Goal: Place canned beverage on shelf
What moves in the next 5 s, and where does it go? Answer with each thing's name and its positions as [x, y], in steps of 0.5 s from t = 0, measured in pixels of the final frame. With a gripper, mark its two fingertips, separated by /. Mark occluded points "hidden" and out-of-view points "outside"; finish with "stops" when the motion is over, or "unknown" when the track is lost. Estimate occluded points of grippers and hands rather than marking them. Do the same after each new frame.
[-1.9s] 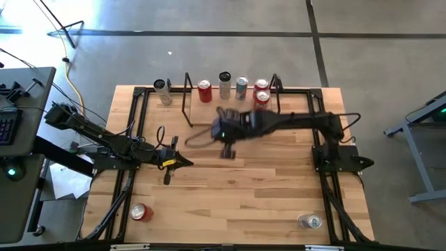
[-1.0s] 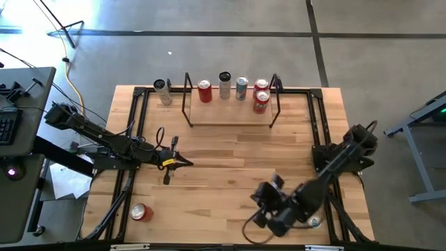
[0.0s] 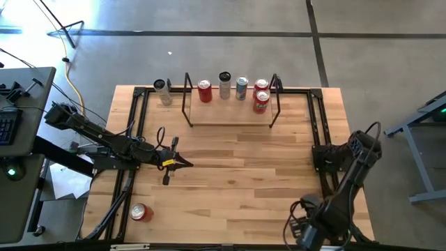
slim silver and blue can: hidden hidden hidden hidden hidden [300, 207] [298, 205] [295, 201] [292, 197] [289, 195] [286, 196]
robot's right gripper: [310, 228]/[322, 225] [312, 227]/[322, 222] [314, 224]/[323, 218] [317, 226]/[327, 220] [328, 231]/[329, 230] [307, 217]/[307, 217] [308, 223]/[309, 223] [306, 209]/[306, 209] [296, 205]/[297, 204] [291, 200]/[301, 193] [283, 192]/[294, 184]

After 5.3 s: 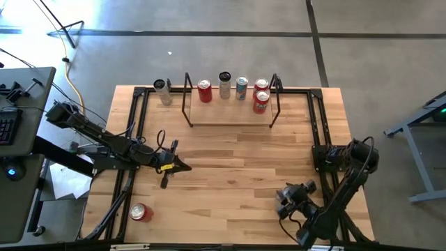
slim silver and blue can: [284, 196] [270, 167] [249, 118] [242, 103] stops
robot's left gripper: [192, 169]/[192, 169] [191, 171]/[191, 171] [192, 170]/[192, 170] [194, 163]/[194, 163] [194, 162]/[194, 162] [194, 162]/[194, 162] [195, 158]/[195, 158] [195, 156]/[195, 156] [193, 142]/[193, 142] [169, 106]/[169, 106] [163, 87]/[165, 88]
robot's right gripper: [278, 190]/[286, 183] [262, 165]/[269, 156] [239, 121]/[241, 111] [235, 102]/[236, 94] [234, 103]/[235, 95] [232, 101]/[235, 91] [231, 97]/[234, 86] [227, 109]/[228, 108] [230, 135]/[230, 135] stops

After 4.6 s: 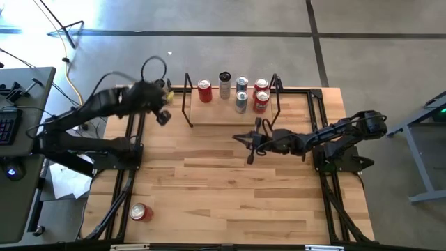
silver can with black top: [163, 92] [163, 92] [163, 92] [163, 92] [163, 92] [163, 92] [163, 92] [163, 96] [155, 108] [171, 123] [187, 139]
robot's left gripper: [166, 101]/[166, 101] [161, 86]/[163, 88] [154, 83]/[162, 89] [150, 82]/[161, 87] [154, 82]/[164, 86] [155, 83]/[165, 88] [156, 84]/[165, 89] [156, 86]/[164, 91] [147, 96]/[156, 101] [146, 124]/[155, 130] [175, 136]/[183, 142]

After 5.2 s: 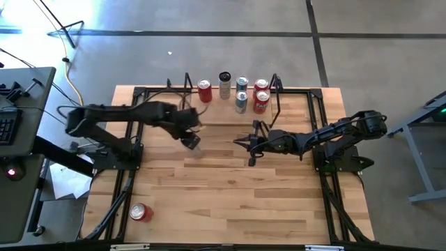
silver can with black top: [194, 145] [204, 140] [202, 141] [201, 141] [201, 141] [202, 140] [202, 139] stops
robot's left gripper: [184, 134]/[191, 141] [197, 129]/[205, 137] [197, 129]/[206, 138] [195, 128]/[201, 139] [191, 128]/[193, 132] [194, 134]/[194, 134] [196, 140]/[196, 140] [195, 143]/[195, 143] [192, 141]/[192, 141] [189, 138]/[189, 138] [189, 138]/[189, 138]
robot's right gripper: [233, 141]/[233, 141] [233, 141]/[233, 141] [233, 141]/[233, 141] [232, 146]/[232, 146] [212, 152]/[212, 152] [201, 147]/[201, 147] [208, 138]/[208, 138] [219, 139]/[219, 139] [213, 139]/[214, 132] [200, 137]/[205, 123] [199, 138]/[204, 124]

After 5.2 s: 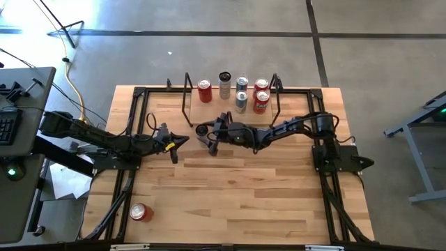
silver can with black top: [203, 136] [202, 137] [210, 126] [220, 107] [222, 101] stops
robot's right gripper: [198, 137]/[203, 124] [197, 136]/[200, 126] [203, 129]/[205, 118] [216, 106]/[217, 95] [218, 100]/[219, 90] [219, 96]/[220, 86] [218, 95]/[221, 83] [218, 94]/[220, 83] [221, 88]/[222, 87] [216, 87]/[216, 87] [214, 87]/[214, 87]

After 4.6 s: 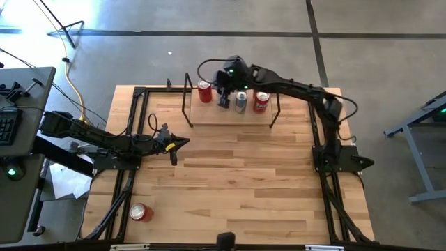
robot's left gripper: [190, 140]/[190, 140] [190, 140]/[190, 140] [190, 140]/[190, 140] [188, 144]/[188, 144] [190, 155]/[190, 155] [178, 162]/[178, 162] [154, 180]/[154, 181] [137, 198]/[141, 205] [136, 206]/[143, 216] stops
robot's right gripper: [213, 87]/[213, 87] [214, 87]/[214, 87] [214, 86]/[214, 86] [193, 112]/[193, 112] [200, 137]/[200, 137] [224, 152]/[224, 152] [231, 159]/[231, 159] [231, 163]/[231, 163] [232, 170]/[232, 170] stops

